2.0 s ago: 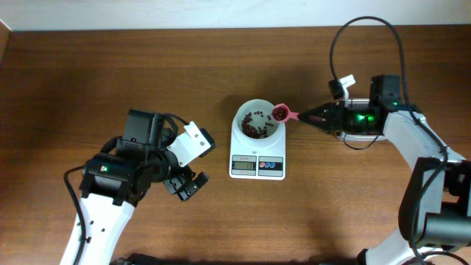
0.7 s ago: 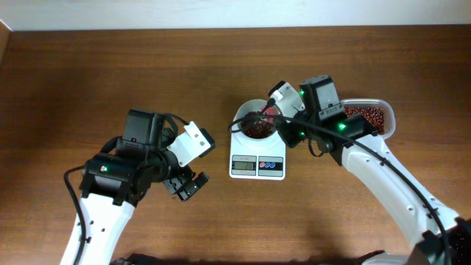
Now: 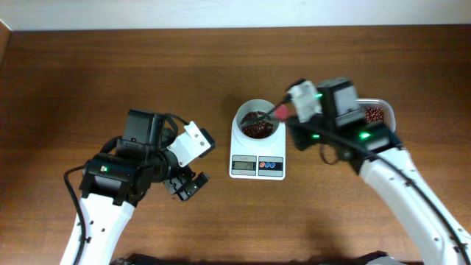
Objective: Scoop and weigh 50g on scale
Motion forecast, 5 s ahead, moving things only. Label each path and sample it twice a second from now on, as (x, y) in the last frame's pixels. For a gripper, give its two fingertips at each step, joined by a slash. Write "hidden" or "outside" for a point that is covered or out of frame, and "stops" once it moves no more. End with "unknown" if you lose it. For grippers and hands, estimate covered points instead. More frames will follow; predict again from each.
pink measuring scoop: (292, 119) (377, 121) (378, 125) (388, 126) (376, 120) (340, 112) (304, 110) (293, 111) (299, 113) (332, 117) (365, 121)
robot's right gripper: (289, 121)/(290, 121) (360, 127)/(360, 127) (375, 129)/(375, 129) (386, 127)/(386, 127) (385, 121)/(385, 121) (332, 113)/(332, 114) (293, 113)/(293, 113) (277, 112)/(277, 112) (274, 117)/(274, 117) (307, 104)/(308, 104) (371, 125)/(371, 125)

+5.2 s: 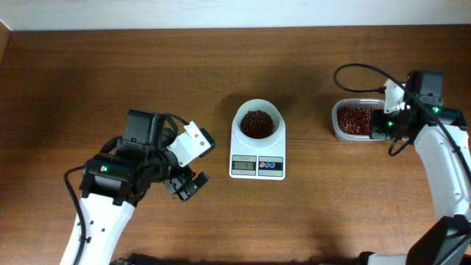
pink measuring scoop: (378, 122) (370, 122) (373, 123) (386, 119) (344, 108) (290, 115) (278, 117) (276, 115) (361, 116) (370, 121) (387, 123)
robot's right gripper: (376, 126)/(376, 126) (361, 126)/(361, 126) (368, 128)/(368, 128) (394, 119)/(395, 119) (337, 108)/(337, 108) (285, 116)/(285, 116) (272, 117)/(272, 117) (275, 117)/(275, 117) (380, 112)/(381, 112) (366, 124)/(366, 124) (382, 122)/(382, 122)

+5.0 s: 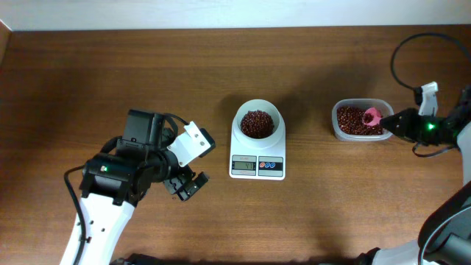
pink measuring scoop: (387, 123) (358, 110) (276, 123) (274, 123) (273, 122) (286, 116) (352, 117) (323, 118) (275, 120) (270, 122) (271, 120)
robot's right gripper: (382, 122)/(382, 122) (357, 110)/(357, 110) (276, 121)/(276, 121) (270, 118)/(270, 118) (270, 122)/(270, 122) (281, 114)/(281, 114) (364, 121)/(364, 121) (325, 104)/(326, 104) (272, 120)/(272, 120) (268, 124)/(268, 124) (269, 120)/(269, 120)

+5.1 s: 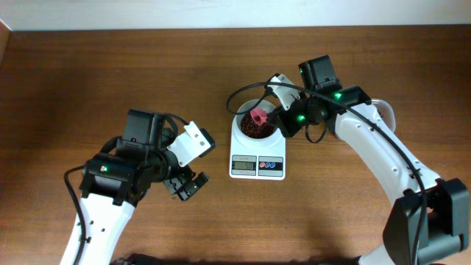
pink measuring scoop: (272, 120) (269, 116) (287, 110) (366, 113) (328, 96) (287, 112) (268, 125) (270, 120) (272, 116) (290, 110) (348, 105)
robot's right gripper: (269, 120)/(269, 120) (267, 117)/(267, 117) (286, 110)/(286, 110) (379, 115)/(379, 115) (333, 87)/(333, 87) (271, 120)/(271, 120) (268, 125)/(268, 125) (272, 116)/(272, 116) (271, 116)/(271, 116) (278, 108)/(278, 108) (367, 108)/(367, 108)

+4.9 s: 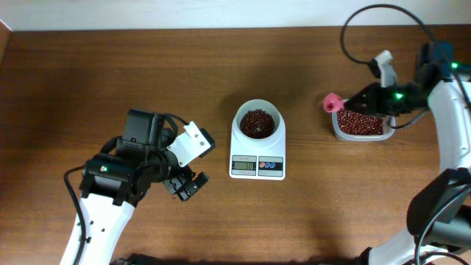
pink measuring scoop: (348, 105) hidden (417, 197) (404, 194) (382, 187) (361, 181) stops
robot's right gripper: (347, 106)/(347, 106) (381, 114)/(381, 114) (435, 151)/(435, 151) (358, 202)/(358, 202) (365, 182)/(366, 182) (362, 184)/(368, 194) (371, 162)/(387, 186) (367, 134)/(383, 150) (329, 156)/(353, 163) (321, 175)/(356, 166) (339, 165)/(377, 163)

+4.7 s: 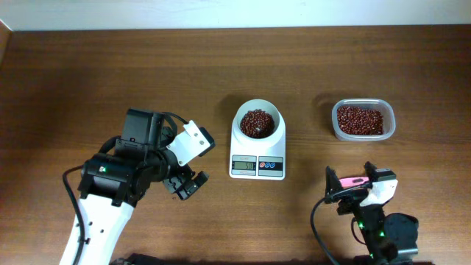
robot's left gripper: (183, 144)/(207, 177) (183, 144)/(207, 177) (183, 144)/(207, 177) (183, 144)/(207, 177) (141, 203)/(174, 239) (133, 211)/(170, 246) (116, 239)/outside (116, 246)/outside (143, 160)/(183, 176) (138, 157)/(178, 165) (138, 158)/(178, 164)
robot's right gripper: (329, 168)/(365, 163) (339, 165)/(378, 163) stops

